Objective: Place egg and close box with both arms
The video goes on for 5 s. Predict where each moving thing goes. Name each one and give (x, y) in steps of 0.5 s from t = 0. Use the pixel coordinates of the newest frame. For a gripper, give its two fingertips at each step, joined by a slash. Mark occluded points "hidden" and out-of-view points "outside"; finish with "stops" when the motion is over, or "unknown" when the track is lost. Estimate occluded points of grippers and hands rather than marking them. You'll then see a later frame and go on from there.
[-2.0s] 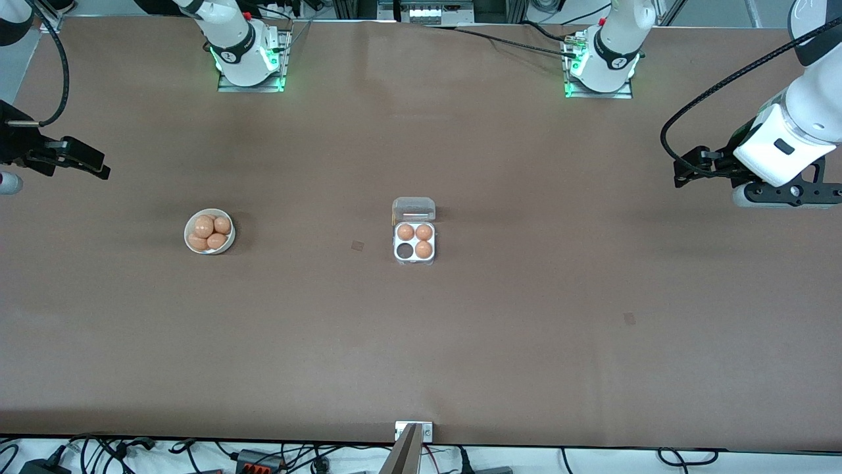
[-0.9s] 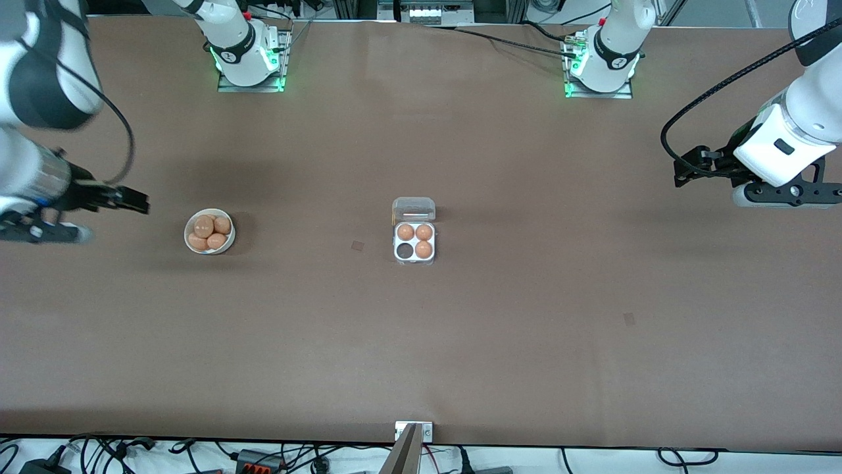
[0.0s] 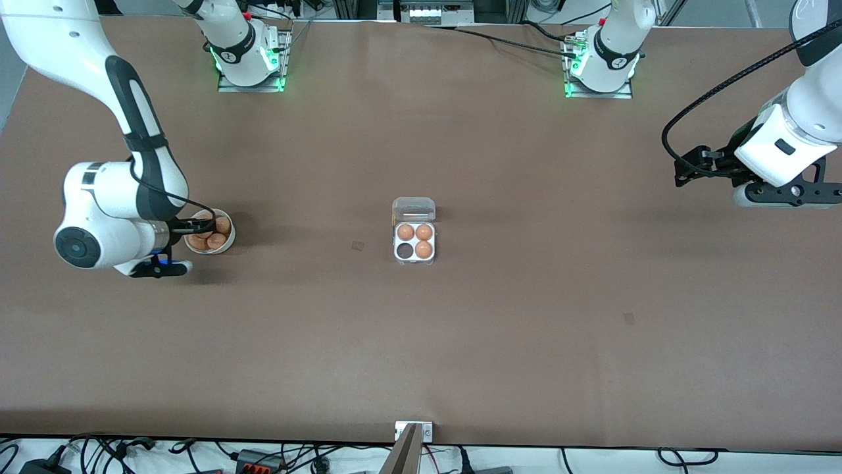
brown egg: (204, 226) (204, 226) (204, 226) (203, 228) (202, 231) (200, 234) (257, 264) (339, 270) (386, 265) (399, 258) (403, 252)
robot's right gripper: (174, 224)/(210, 223) (178, 228)/(212, 223) (188, 227)/(216, 222) (189, 227)/(213, 223) (194, 226)/(210, 223) (186, 235)/(204, 232) (242, 261)/(260, 257) (333, 269)/(351, 267) (379, 261)/(397, 261) (389, 255)/(406, 255) (392, 252)/(409, 252)

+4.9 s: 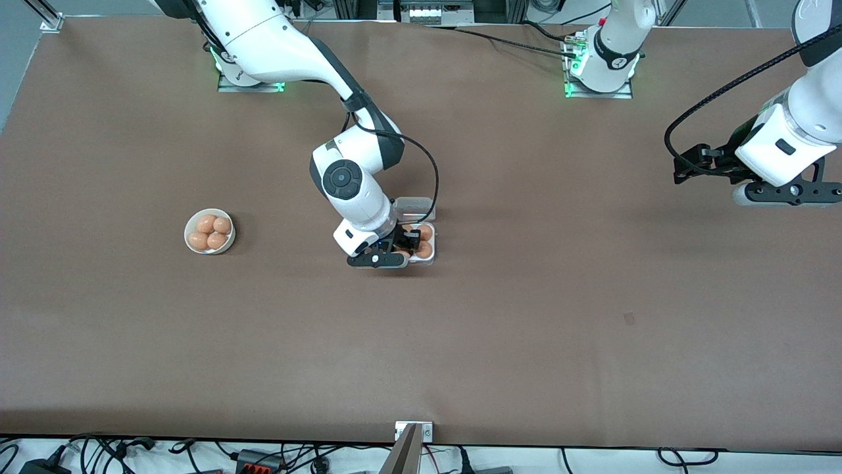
robot's left gripper: (678, 179)/(729, 179) (677, 178)/(729, 178) (677, 177)/(728, 178) (677, 176)/(728, 176) (676, 175)/(727, 176) (674, 173)/(724, 173) (673, 173)/(723, 174) (672, 173)/(723, 174) (657, 186)/(705, 189) (592, 199)/(633, 206) (484, 218)/(508, 219)
robot's right gripper: (392, 252)/(409, 252) (394, 251)/(410, 250) (384, 249)/(412, 247) (356, 251)/(393, 251) (272, 249)/(316, 255) (197, 246)/(244, 253) (112, 240)/(157, 247) (46, 222)/(94, 225) (55, 202)/(106, 204) (66, 172)/(116, 174) (66, 175)/(117, 174)

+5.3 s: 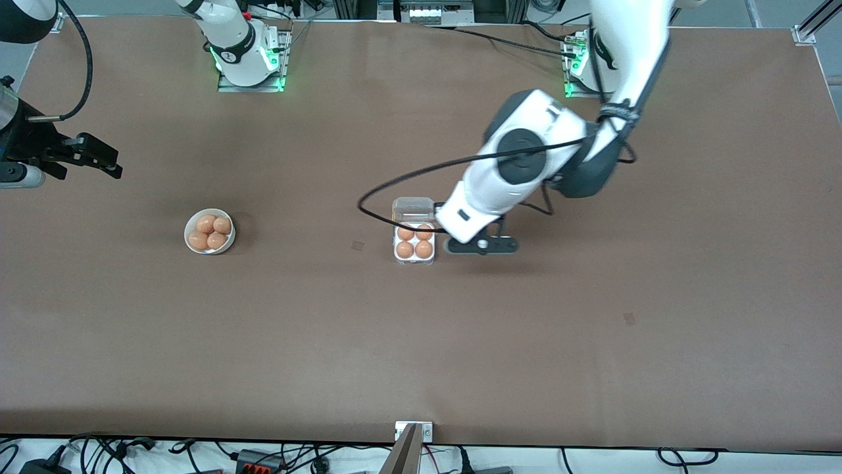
robot's left gripper: (454, 220)/(458, 220) (437, 220)/(437, 220) (421, 202)/(421, 202) (422, 192)/(423, 192) (425, 188)/(425, 189) (423, 209)/(423, 209) (430, 241)/(431, 241) (511, 254)/(512, 254) (612, 224)/(614, 224) (661, 187)/(662, 187) (647, 168)/(653, 168)

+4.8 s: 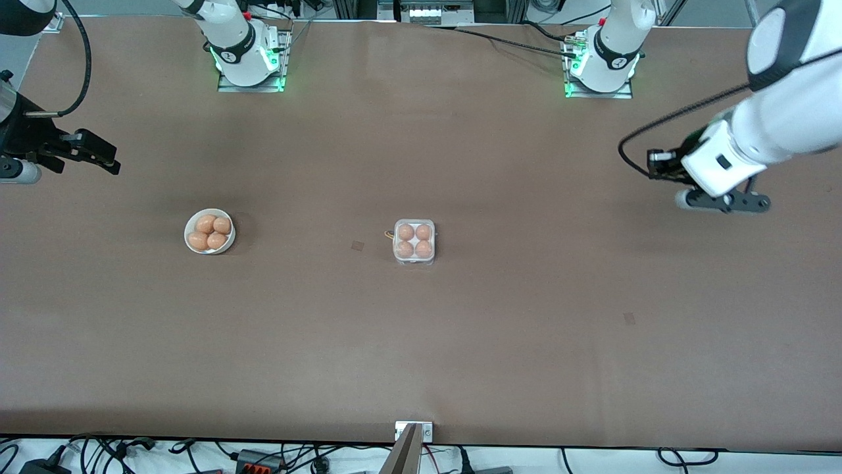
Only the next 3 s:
robot's left gripper: (652, 175)/(656, 175) (645, 170)/(672, 172) (663, 183)/(714, 186) (681, 194)/(731, 191) (681, 201)/(732, 198) stops

